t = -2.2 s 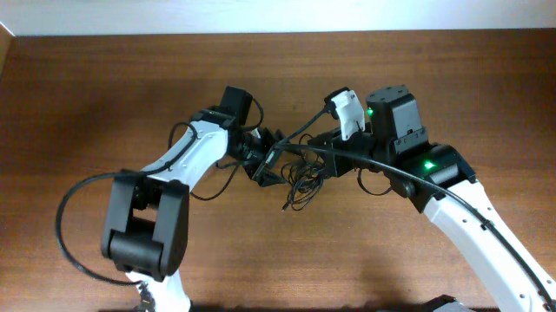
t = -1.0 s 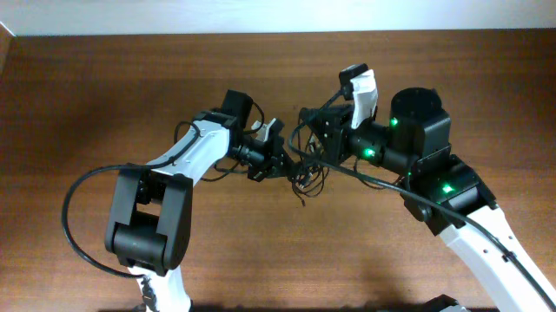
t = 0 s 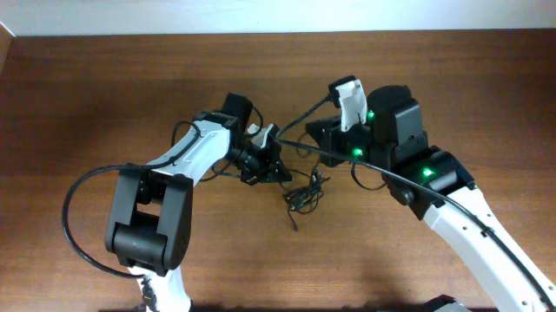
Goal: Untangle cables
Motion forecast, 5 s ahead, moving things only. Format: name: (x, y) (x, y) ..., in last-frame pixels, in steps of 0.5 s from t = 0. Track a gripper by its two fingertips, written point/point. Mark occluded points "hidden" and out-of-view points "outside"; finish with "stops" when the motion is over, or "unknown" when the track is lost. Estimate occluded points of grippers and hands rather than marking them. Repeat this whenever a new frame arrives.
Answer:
thick black cable: (305, 191) (298, 188) (290, 185) (284, 182) (281, 181) (278, 180) (279, 178) (282, 176) (287, 177) (293, 182) (295, 208)
long thin black cable: (304, 196) (299, 193) (294, 190) (290, 188) (289, 187) (287, 186) (287, 183) (287, 180) (291, 182) (304, 191) (308, 222)
black USB cable: (303, 193) (296, 190) (288, 186) (283, 183) (280, 183) (277, 182) (278, 180) (281, 178) (286, 178) (291, 184) (295, 210)
robot's left gripper: (291, 179)/(291, 179) (283, 179)/(283, 179) (272, 175)/(272, 175) (246, 171)/(266, 158) (273, 162)/(286, 165) (274, 170)/(274, 170) (281, 177)/(281, 177) (288, 163)/(288, 163) (287, 165)/(287, 165) (287, 176)/(287, 176) (293, 202)/(293, 202)
robot's right gripper: (308, 126)/(308, 126) (339, 166)/(340, 166) (340, 176)/(340, 176) (336, 180)/(336, 180) (336, 180)/(336, 180) (337, 180)/(337, 180) (340, 175)/(340, 175) (307, 162)/(307, 162) (300, 158)/(328, 161) (356, 156)/(385, 157) (355, 191)/(369, 185)

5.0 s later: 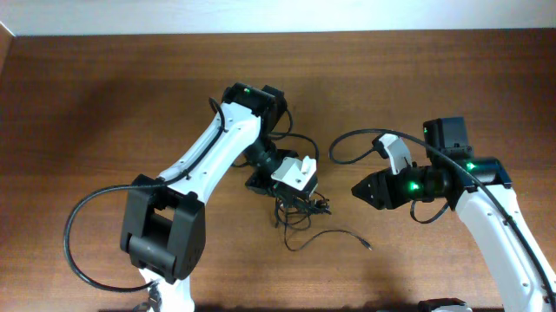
thick black cable: (295, 208) (295, 224) (292, 223) (290, 221) (288, 219) (292, 216) (286, 200) (276, 192) (279, 170) (271, 140) (266, 126)
long thin black cable: (308, 222) (308, 235) (303, 234) (301, 234) (299, 234) (301, 229) (300, 209) (289, 198) (286, 172) (276, 146) (272, 136)
black USB cable: (295, 210) (295, 224) (291, 224) (289, 222) (288, 220) (290, 217) (284, 201) (275, 194) (278, 174) (268, 147) (264, 135)
robot's left gripper: (293, 202)/(293, 202) (287, 215)/(287, 215) (286, 212)/(286, 212) (284, 214)/(284, 214) (283, 213)/(283, 213) (283, 210)/(283, 210) (269, 196)/(269, 196) (254, 186)/(254, 186) (263, 146)/(263, 146) (250, 119)/(250, 119) (250, 119)/(250, 119)
robot's right gripper: (355, 191)/(369, 185) (325, 209)/(337, 202) (306, 209)/(311, 208) (315, 210)/(324, 210) (296, 211)/(308, 208) (314, 210)/(325, 207) (404, 193)/(417, 196) (432, 193)/(449, 201) (363, 172)/(374, 183) (328, 154)/(336, 171) (294, 144)/(303, 162)

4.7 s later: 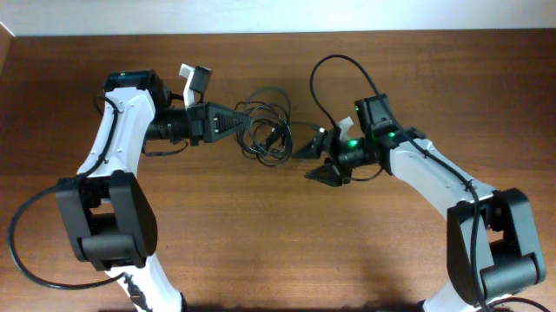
thick black cable: (267, 126) (266, 126) (262, 126) (254, 126) (258, 137) (262, 154) (265, 161) (265, 162) (266, 162) (271, 127) (267, 123)
long thin black cable: (272, 134) (272, 137) (274, 142) (285, 153) (301, 160) (307, 170) (310, 174) (313, 175) (313, 176) (309, 174) (307, 173)
black USB cable: (264, 134) (264, 135) (261, 136) (255, 139) (256, 147) (260, 161) (263, 166) stops
robot's left gripper: (250, 119)/(250, 119) (250, 119)/(250, 119) (249, 119)/(249, 119) (229, 113)/(229, 113) (230, 122)/(230, 122) (251, 137)/(251, 137) (241, 145)/(249, 146) (227, 145)/(264, 149) (256, 151)/(256, 151) (257, 87)/(257, 87) (248, 82)/(248, 82)
robot's right gripper: (295, 156)/(306, 174) (279, 143)/(287, 159) (280, 178)/(280, 178) (350, 201)/(351, 201) (379, 183)/(379, 183) (403, 189)/(404, 189) (416, 199)/(416, 199) (439, 185)/(448, 192) (389, 185)/(411, 192) (336, 167)/(353, 173) (271, 167)/(288, 162)

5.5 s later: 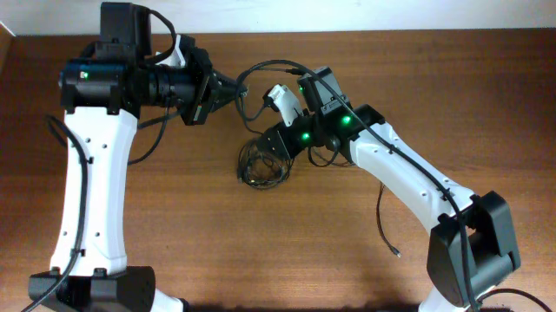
thick black cable: (261, 126) (259, 121) (254, 131) (258, 127) (281, 120) (297, 122) (303, 115) (343, 85) (442, 92) (504, 154) (484, 180)
long thin black cable: (306, 172) (302, 168) (302, 173) (302, 176) (310, 176) (318, 177) (316, 177) (309, 178) stops
black USB cable: (263, 166) (260, 159) (259, 169) (265, 167) (280, 163) (292, 165) (285, 166) (266, 171) (258, 176) stops
robot's left gripper: (245, 89)/(245, 89) (246, 89)/(246, 89) (229, 87)/(229, 87) (170, 142)/(200, 111) (189, 151)/(228, 139) (270, 141)/(278, 149) (269, 145)/(269, 145) (237, 166)/(237, 166) (222, 180)/(224, 180) (204, 178)/(243, 177) (204, 178)/(243, 177)
robot's right gripper: (258, 145)/(268, 137) (243, 127)/(261, 110) (252, 151)/(253, 151) (273, 133)/(273, 133) (305, 105)/(305, 105) (305, 106)/(305, 106) (304, 104)/(304, 104) (400, 41)/(400, 41) outside outside (526, 146)/(526, 147)

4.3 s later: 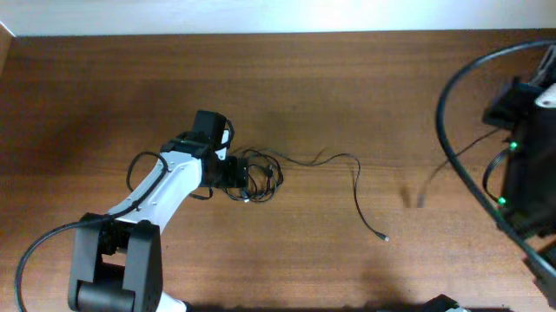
thick black cable: (513, 143) (492, 169) (472, 196) (456, 213) (462, 195) (468, 177) (482, 169) stops
long thin black cable: (306, 179) (306, 179) (306, 179) (306, 179) (306, 179) (306, 179) (305, 178) (301, 174) (272, 181) (246, 178) (235, 172)
black USB cable: (256, 177) (256, 177) (256, 177) (256, 177) (255, 177) (254, 177) (252, 175) (242, 166) (203, 137) (197, 103) (197, 80)
robot's left gripper: (204, 179)/(243, 178) (204, 178)/(243, 177) (204, 178)/(243, 177) (204, 178)/(243, 177) (205, 175)/(243, 174) (215, 168)/(236, 168) (218, 165)/(234, 165) (226, 172)/(226, 172) (158, 101)/(158, 101) (183, 74)/(183, 74) (161, 54)/(161, 54)
robot's right gripper: outside outside (482, 189)/(482, 189) (447, 182)/(447, 182) (449, 137)/(478, 155) (406, 150)/(441, 165) (313, 147)/(349, 152) (279, 149)/(317, 152) (280, 151)/(318, 155) (255, 168)/(288, 173) (220, 187)/(244, 194)

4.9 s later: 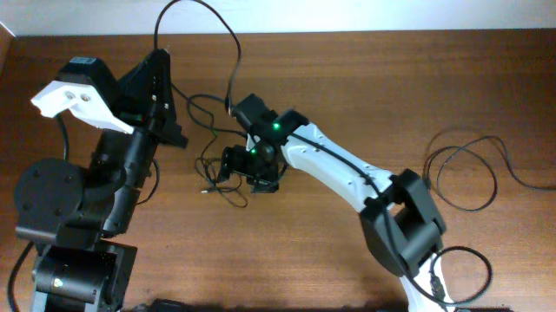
long thin black cable: (228, 173) (265, 168) (303, 163) (332, 162) (329, 175) (334, 173) (333, 173) (333, 176) (330, 178) (335, 182) (311, 175)
black USB cable: (200, 76) (186, 95) (172, 115) (173, 137) (223, 165) (230, 168) (230, 156) (214, 156) (145, 150) (152, 155) (192, 162)
robot's left gripper: (161, 54)/(161, 54) (109, 56)/(109, 56) outside (124, 106)/(124, 106) (224, 161)/(250, 157) (251, 186)/(271, 178) (274, 195)/(292, 179) (260, 138)/(260, 138) (81, 122)/(81, 122) (132, 130)/(132, 130) (221, 159)/(221, 159)
robot's right gripper: (218, 180)/(250, 190) (301, 199)/(301, 199) (379, 166)/(379, 166) (392, 169)/(392, 169) (347, 143)/(347, 143) (348, 146)/(348, 146) (335, 156)/(336, 156) (339, 154)/(339, 154) (394, 154)/(394, 154) (428, 163)/(428, 163) (332, 143)/(332, 143)

